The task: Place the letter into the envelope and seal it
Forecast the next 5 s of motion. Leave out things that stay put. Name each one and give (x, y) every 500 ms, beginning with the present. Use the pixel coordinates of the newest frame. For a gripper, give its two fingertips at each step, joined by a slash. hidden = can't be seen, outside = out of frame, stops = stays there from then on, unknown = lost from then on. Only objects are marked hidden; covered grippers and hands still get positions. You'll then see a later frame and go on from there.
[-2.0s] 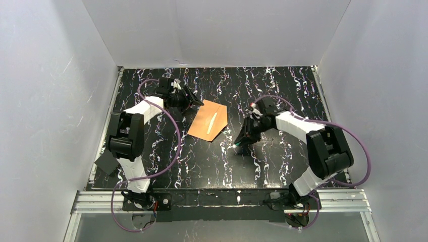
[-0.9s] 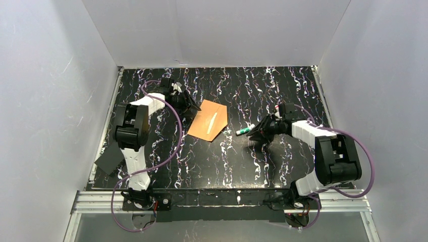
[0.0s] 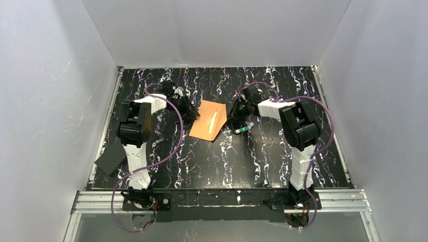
robot's left gripper: (197, 118)/(199, 116) (197, 119)/(200, 117) (198, 119)/(200, 117) (199, 117)/(200, 116) (210, 135)/(210, 134) stops
robot's right gripper: (225, 121)/(225, 121) (212, 119)/(212, 120) (210, 120)/(211, 120) (209, 122)/(211, 122) (210, 124)/(211, 124) (209, 123)/(210, 123) (208, 126)/(209, 126) (209, 120)/(210, 120) (210, 119)/(211, 119) (207, 126)/(208, 126) (207, 125)/(207, 125)

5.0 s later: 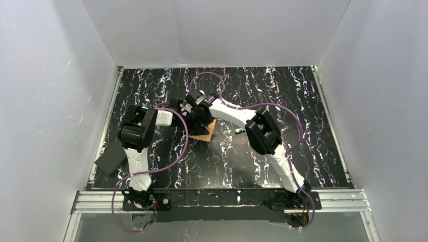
green and white glue stick: (244, 128) (244, 128) (244, 128) (244, 128) (244, 128) (244, 128) (244, 128) (244, 129) (245, 133) (230, 119) (212, 102)
robot's left gripper: (208, 133)/(208, 133) (208, 132)/(208, 132) (207, 132)/(208, 132) (207, 132)/(208, 132) (206, 117)/(208, 115) (177, 110)/(193, 106) (166, 117)/(183, 112) (166, 117)/(183, 113) (160, 114)/(178, 109) (183, 107)/(195, 102) (206, 104)/(210, 102)
robot's right gripper: (207, 125)/(207, 125) (206, 123)/(207, 123) (205, 119)/(206, 119) (204, 116)/(205, 116) (213, 104)/(219, 103) (243, 115)/(252, 117) (244, 124)/(250, 128) (243, 127)/(249, 132) (247, 131)/(250, 133) (230, 115)/(232, 117) (210, 94)/(212, 95)

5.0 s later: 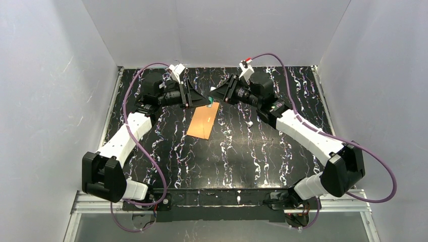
green and white glue stick: (211, 101) (209, 100) (207, 100) (207, 100) (206, 94) (206, 94) (207, 101) (209, 106) (209, 107) (209, 106) (205, 100)
robot's left gripper: (206, 103)/(210, 101) (210, 99)/(211, 99) (210, 103)/(210, 103) (210, 105)/(210, 105) (210, 101)/(210, 101) (199, 99)/(201, 102) (207, 106)/(208, 107) (209, 112)/(209, 113) (209, 111)/(209, 112) (209, 110)/(210, 111) (210, 103)/(210, 104)
robot's right gripper: (209, 93)/(211, 94) (204, 92)/(205, 92) (203, 88)/(208, 90) (203, 90)/(206, 90) (205, 87)/(206, 87) (205, 93)/(207, 95) (211, 91)/(221, 96) (207, 97)/(209, 98) (209, 101)/(210, 101) (209, 100)/(210, 100) (205, 89)/(204, 83)

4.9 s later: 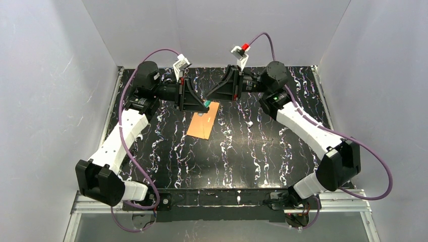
green and white glue stick: (207, 104) (200, 87) (198, 85) (197, 87) (202, 88) (207, 89) (206, 86) (203, 86) (202, 87) (203, 91) (207, 99)
robot's left gripper: (209, 108)/(208, 109) (202, 90)/(204, 92) (197, 91)/(199, 93) (197, 92)/(199, 94) (201, 91)/(203, 93) (210, 99)/(210, 101) (206, 92)/(208, 94) (203, 93)/(205, 94) (202, 93)/(204, 94) (205, 95)/(206, 96) (210, 103)/(209, 105)
robot's right gripper: (206, 96)/(205, 95) (203, 74)/(213, 78) (198, 76)/(206, 81) (195, 80)/(201, 84) (200, 80)/(201, 80) (206, 86)/(206, 85) (203, 70)/(212, 74) (202, 78)/(207, 80) (200, 80)/(204, 82) (202, 82)/(205, 83) (207, 92)/(207, 90)

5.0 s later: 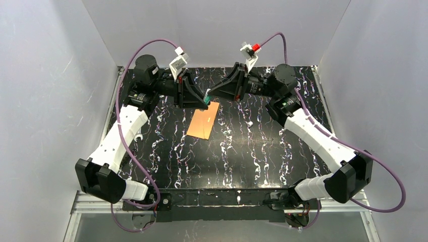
green and white glue stick: (207, 99) (207, 87) (205, 86) (204, 87) (206, 95) (209, 88) (209, 85) (209, 85) (206, 94) (201, 90) (196, 81)
robot's left gripper: (210, 103)/(209, 106) (210, 91)/(211, 92) (205, 91)/(207, 92) (209, 93)/(210, 94) (208, 103)/(207, 105) (211, 93)/(211, 95) (211, 91)/(212, 92) (212, 91)/(213, 92) (210, 88)/(212, 91) (210, 88)/(211, 88) (195, 76)/(196, 74)
robot's right gripper: (207, 92)/(207, 90) (207, 73)/(217, 76) (202, 78)/(206, 79) (207, 80)/(208, 79) (204, 89)/(204, 88) (206, 73)/(211, 72) (207, 74)/(211, 74) (205, 76)/(208, 76) (204, 79)/(204, 79) (201, 77)/(209, 76) (191, 85)/(205, 80)

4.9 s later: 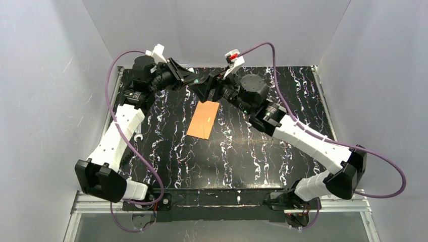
green and white glue stick: (196, 81) (194, 81) (193, 82) (191, 82) (195, 86) (198, 91) (189, 99) (187, 102) (187, 103) stops
robot's left gripper: (197, 77)/(198, 76) (189, 77)/(191, 75) (190, 76)/(192, 75) (189, 75)/(193, 69) (196, 81)/(197, 78) (196, 86)/(197, 85) (186, 94)/(188, 93) (182, 97)/(184, 96) (182, 99)/(184, 98) stops
robot's right gripper: (191, 84)/(204, 79) (189, 85)/(198, 82) (188, 83)/(191, 82) (194, 89)/(196, 87) (197, 93)/(199, 90) (198, 95)/(200, 91) (214, 95)/(230, 91) (248, 121)/(258, 123) (250, 124)/(257, 128) (249, 122)/(254, 126) (247, 123)/(251, 125)

